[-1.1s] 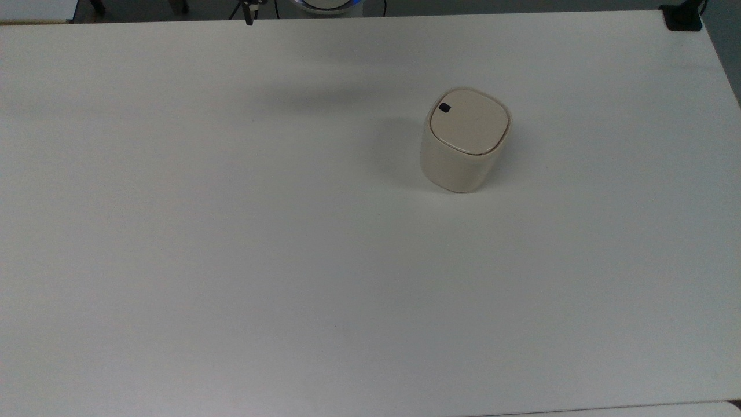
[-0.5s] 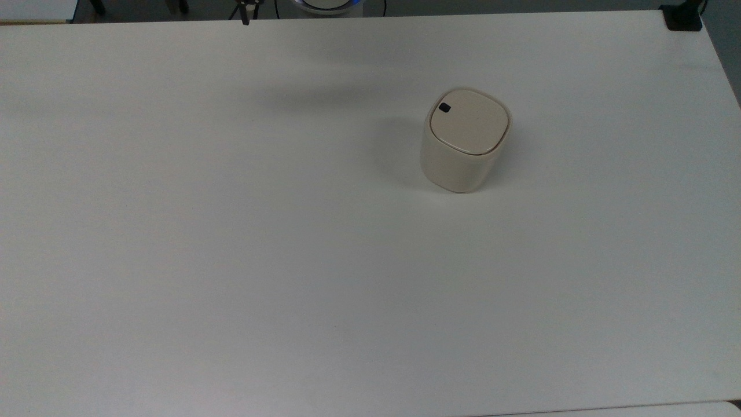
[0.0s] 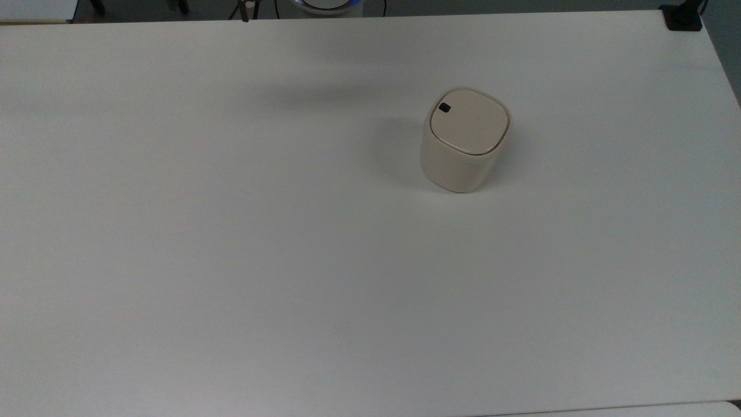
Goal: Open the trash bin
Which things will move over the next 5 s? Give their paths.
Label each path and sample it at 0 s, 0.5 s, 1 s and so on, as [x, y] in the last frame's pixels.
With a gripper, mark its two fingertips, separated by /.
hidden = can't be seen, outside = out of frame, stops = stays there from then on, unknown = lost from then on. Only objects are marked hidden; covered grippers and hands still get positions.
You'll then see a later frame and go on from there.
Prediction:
gripper: [176, 9]/[242, 18] [176, 9]/[242, 18] [176, 9]/[242, 18] [184, 11]/[251, 20] [209, 11]/[274, 18] [234, 35]/[298, 38] [314, 58]/[351, 48] [393, 55]/[393, 55] [428, 83]/[429, 82] [449, 97]/[449, 97] [450, 110]/[450, 110]

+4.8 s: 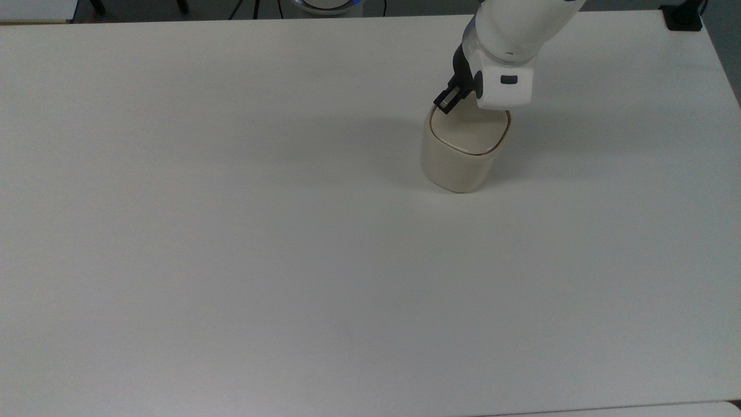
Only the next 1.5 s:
beige trash bin lid: [469, 122] [471, 124] [507, 117] [501, 115]
gripper: [450, 107]/[450, 106] [450, 111]/[451, 110] [424, 82]/[425, 82] [284, 53]/[306, 48]

